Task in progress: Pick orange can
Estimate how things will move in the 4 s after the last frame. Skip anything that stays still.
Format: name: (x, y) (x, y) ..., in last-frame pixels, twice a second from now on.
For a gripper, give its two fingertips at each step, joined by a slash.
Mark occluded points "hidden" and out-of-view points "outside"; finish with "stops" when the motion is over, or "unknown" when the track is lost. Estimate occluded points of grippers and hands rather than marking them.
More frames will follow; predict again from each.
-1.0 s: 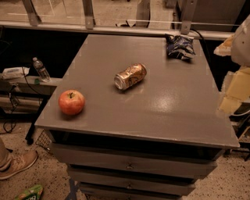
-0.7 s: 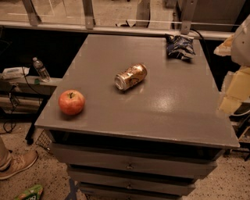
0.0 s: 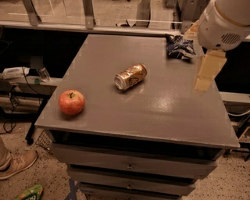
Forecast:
robot gripper: (184, 38)/(198, 94) (172, 39)/(189, 91) (161, 40)/(179, 89) (150, 43)/(170, 88) (142, 48)/(162, 89) (134, 52)/(155, 90) (126, 54)/(150, 91) (125, 65)/(143, 92) (128, 72)/(138, 87)

